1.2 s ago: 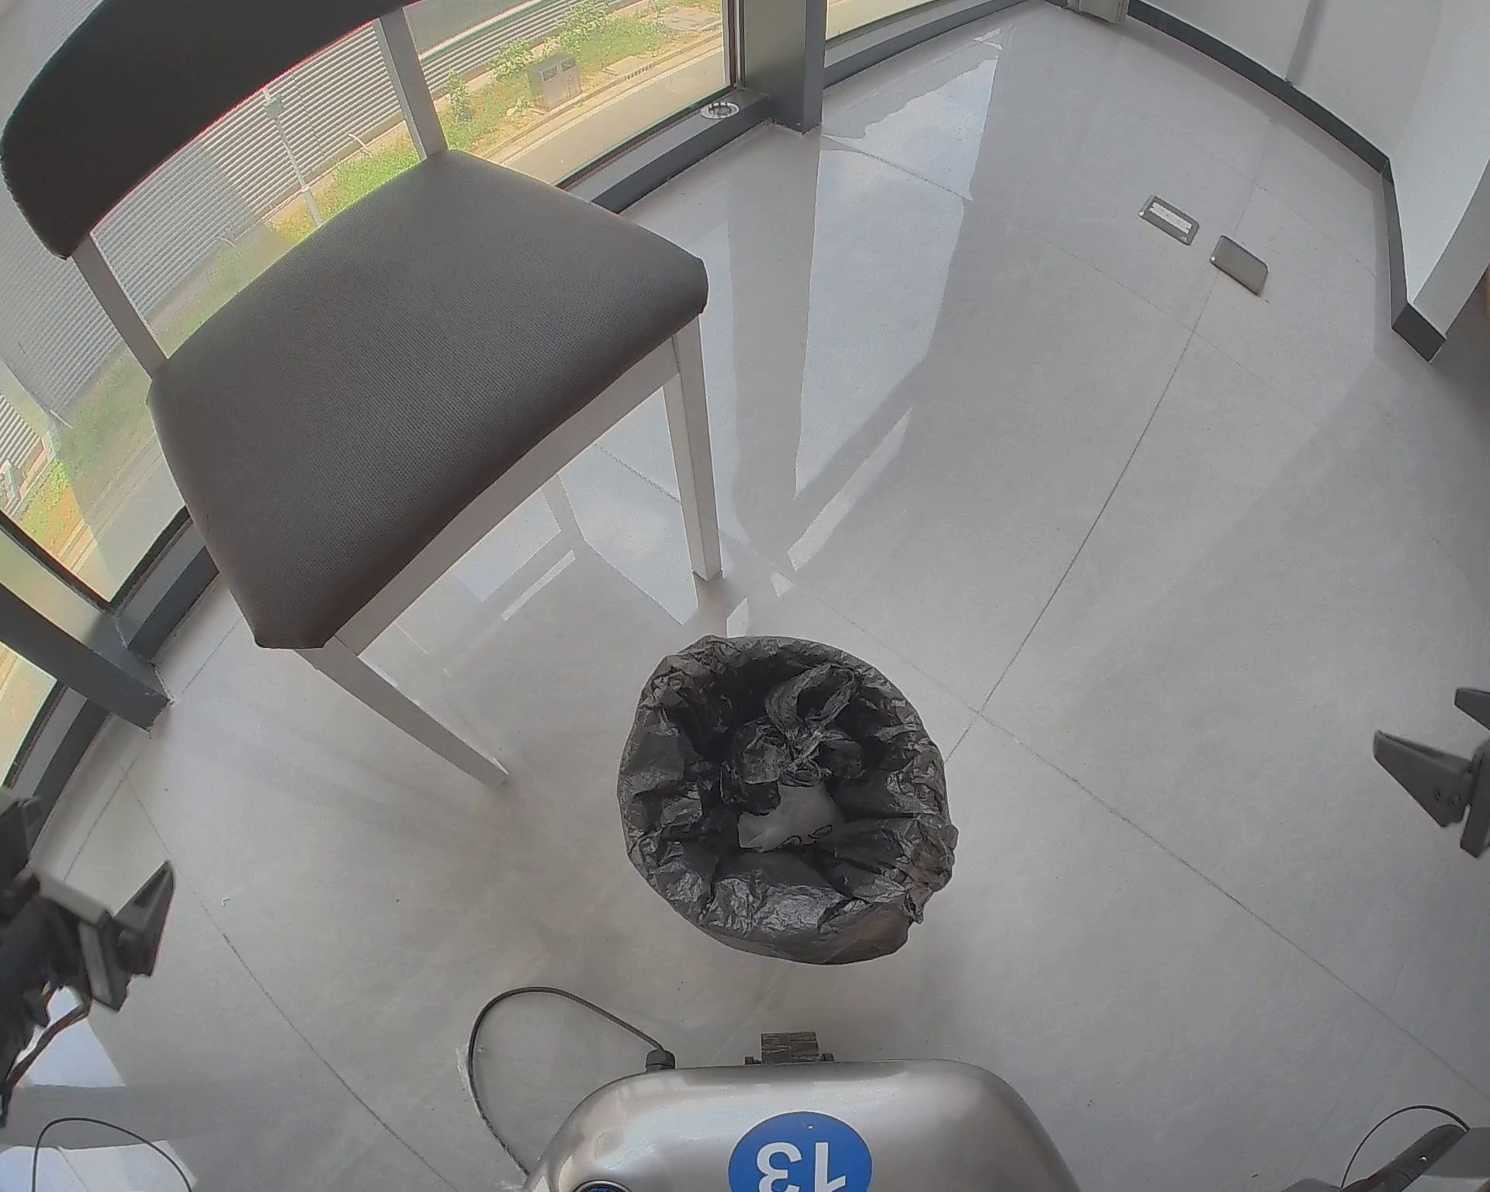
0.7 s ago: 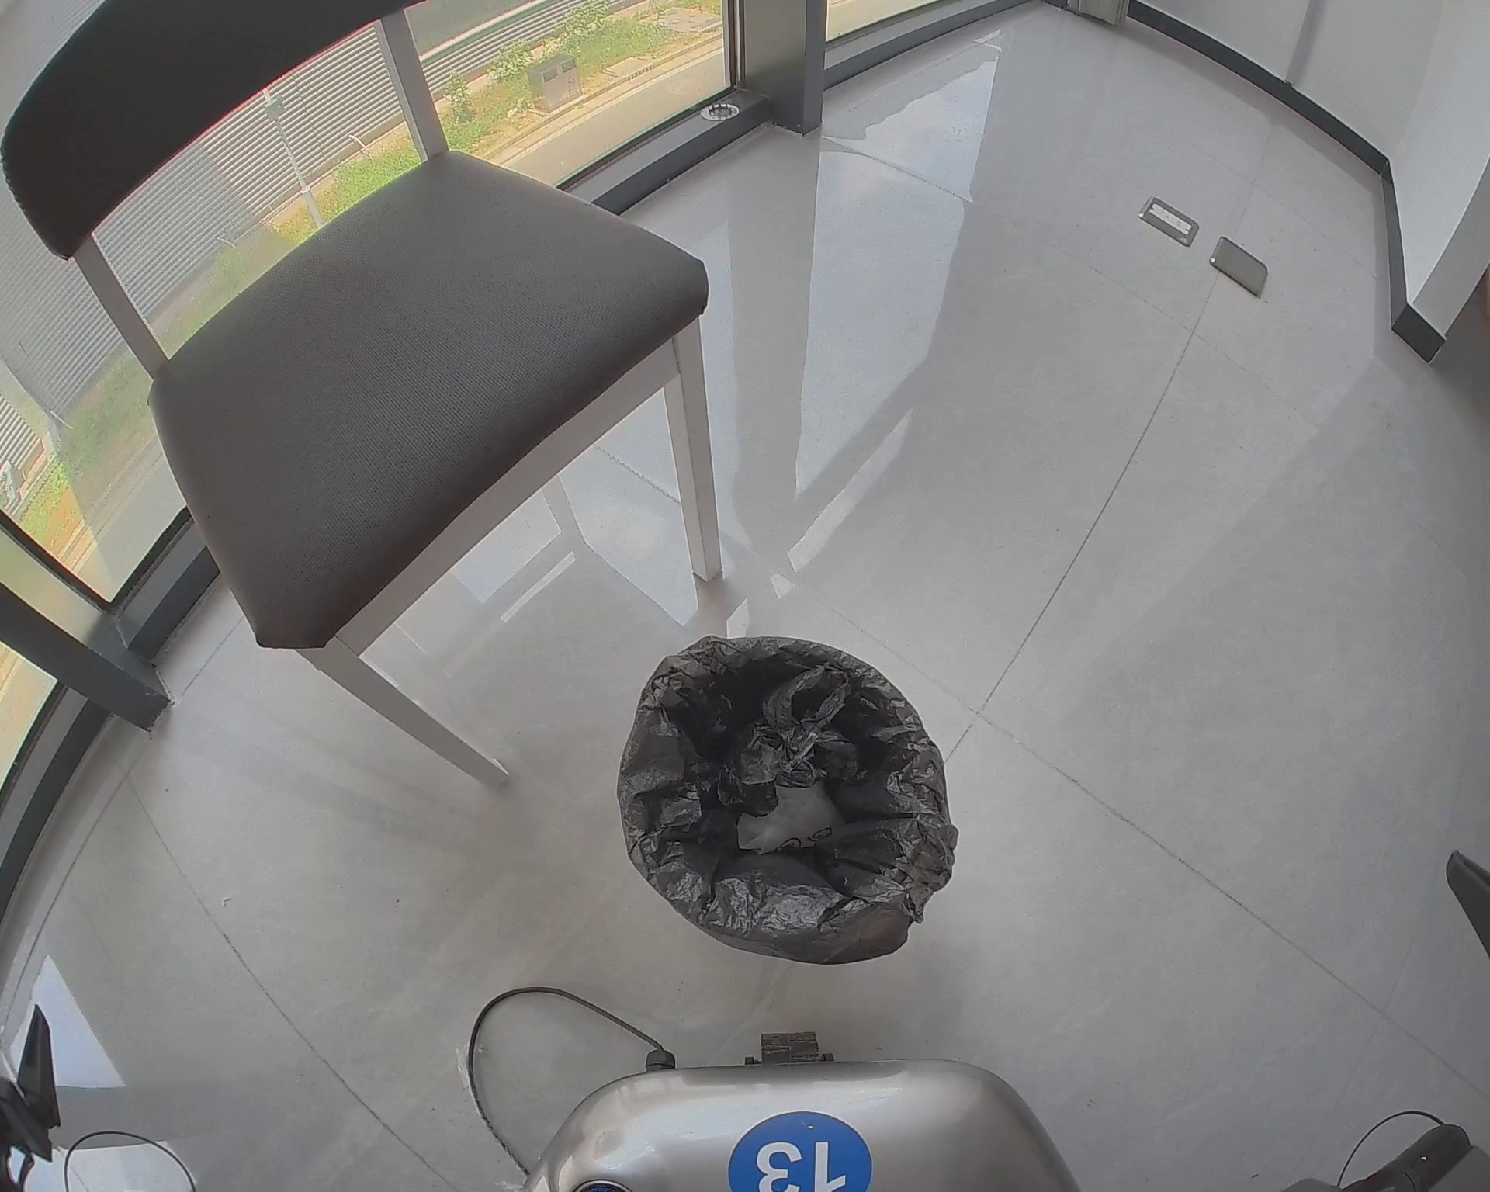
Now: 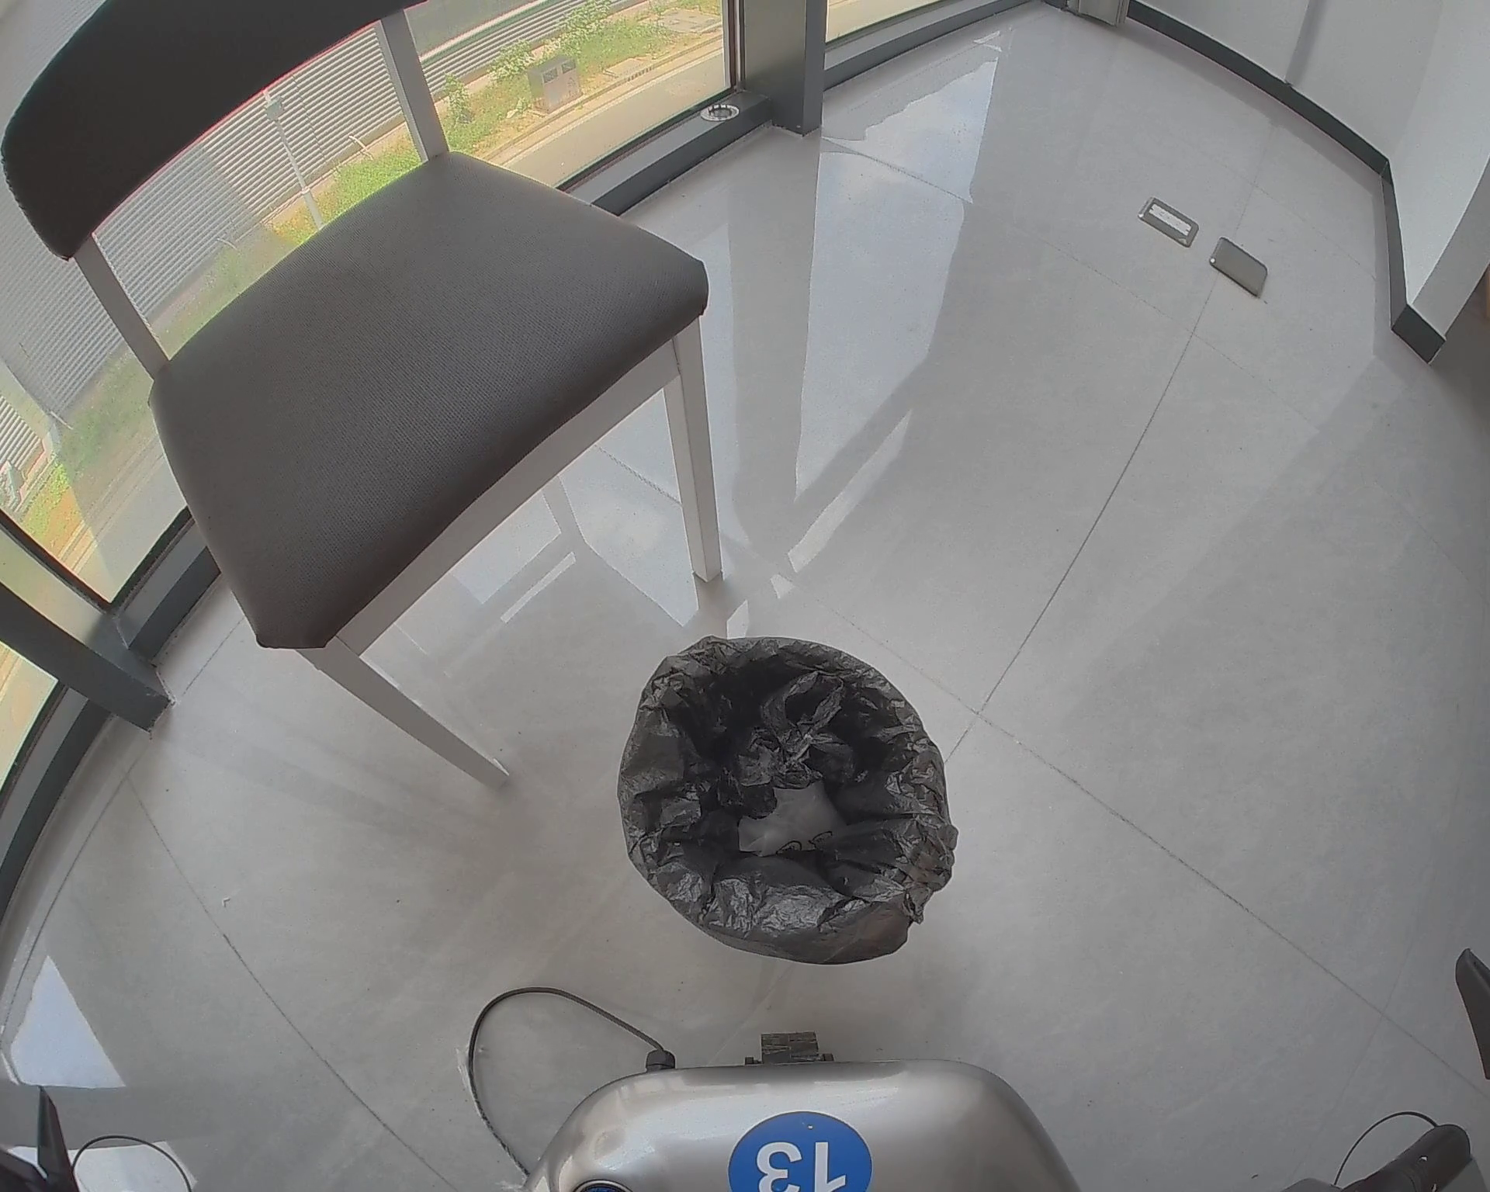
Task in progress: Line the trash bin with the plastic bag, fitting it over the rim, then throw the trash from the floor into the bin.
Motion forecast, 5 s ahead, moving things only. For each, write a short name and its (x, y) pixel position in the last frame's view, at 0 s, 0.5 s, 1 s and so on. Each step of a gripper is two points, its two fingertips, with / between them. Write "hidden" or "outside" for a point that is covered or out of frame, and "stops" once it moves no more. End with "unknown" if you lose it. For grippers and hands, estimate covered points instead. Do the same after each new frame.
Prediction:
robot's left gripper: outside/(49, 1098) outside/(67, 1005) (57, 991)/(178, 1061) (59, 994)/(177, 1059) (42, 973)/(159, 1035) stops
robot's right gripper: (1466, 951)/outside (1469, 970)/outside (1475, 1005)/outside (1461, 1005)/outside (1418, 1001)/outside (1420, 984)/outside (1395, 1014)/(1474, 941) (1396, 1014)/(1480, 932) (1383, 1029)/(1468, 943) (1425, 978)/outside (1393, 1016)/(1482, 930)

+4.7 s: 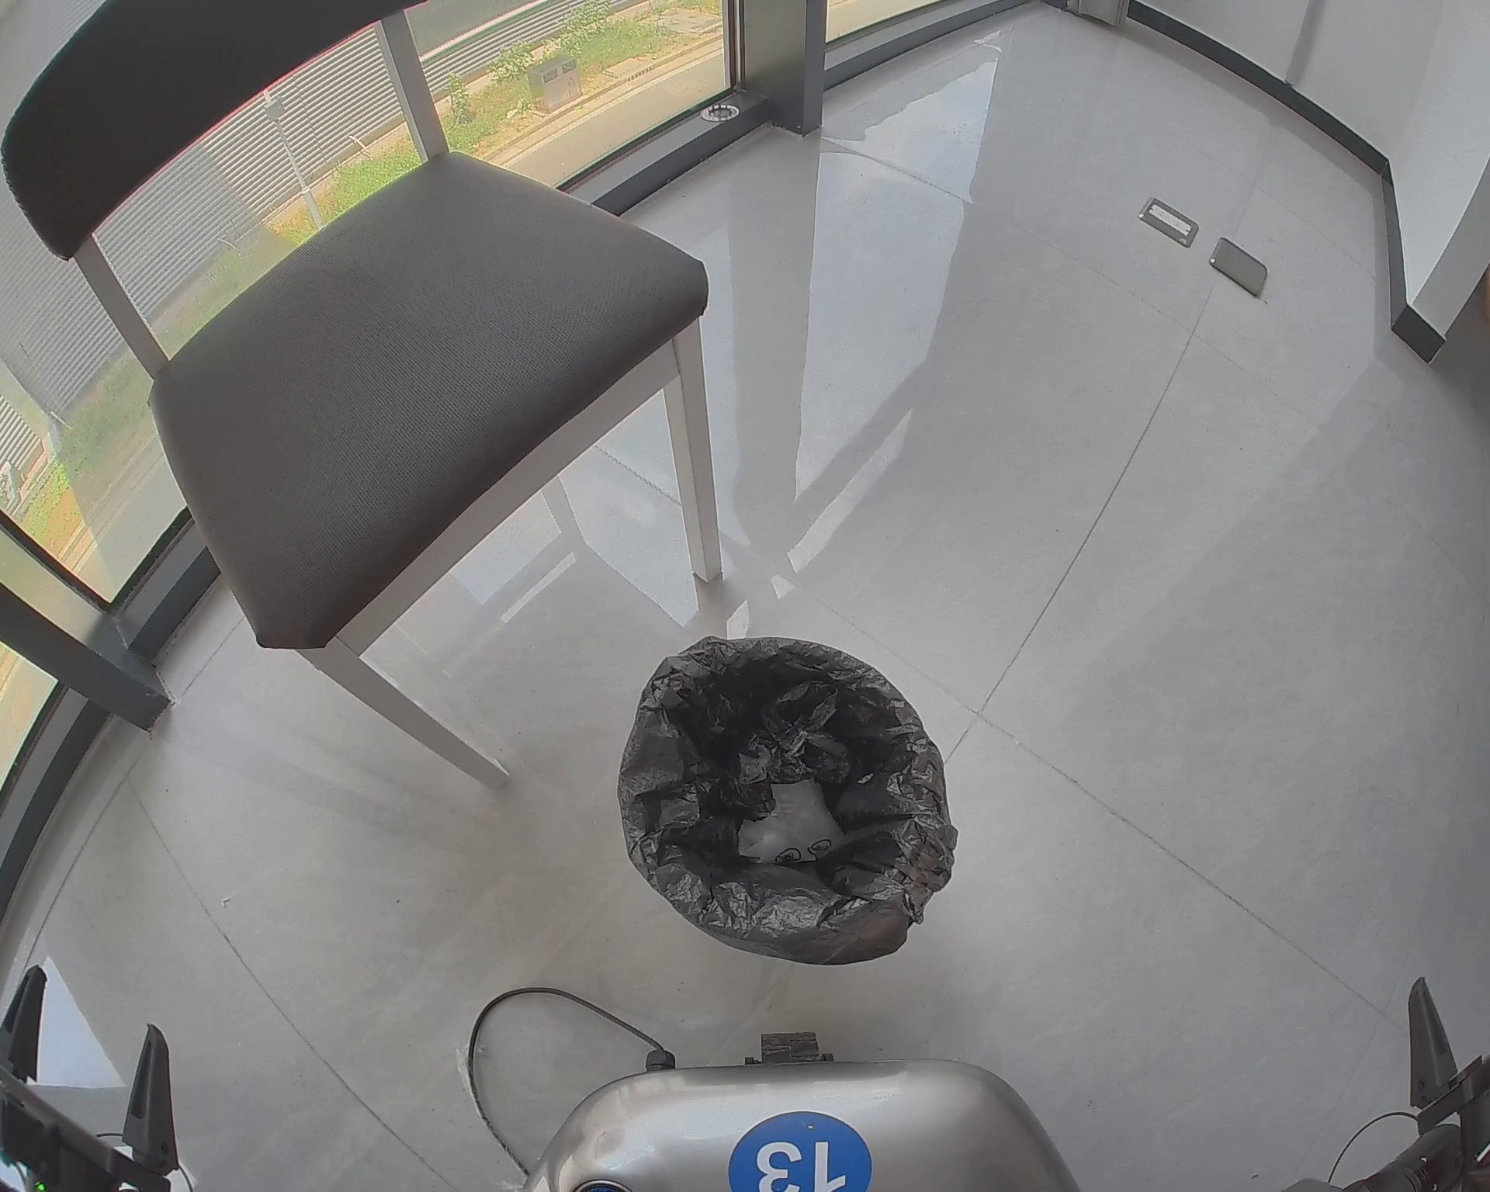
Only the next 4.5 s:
robot's left gripper: (46, 975)/(161, 1036) (46, 975)/(161, 1036) (46, 975)/(161, 1036) (46, 975)/(161, 1036) (46, 975)/(161, 1036) (55, 984)/(151, 1028) (40, 1016)/(42, 956) (31, 1043)/outside (21, 1044)/outside (22, 1043)/outside
robot's right gripper: (1421, 981)/outside (1387, 1023)/(1476, 937) (1386, 1023)/(1474, 940) (1404, 999)/(1488, 936) stops

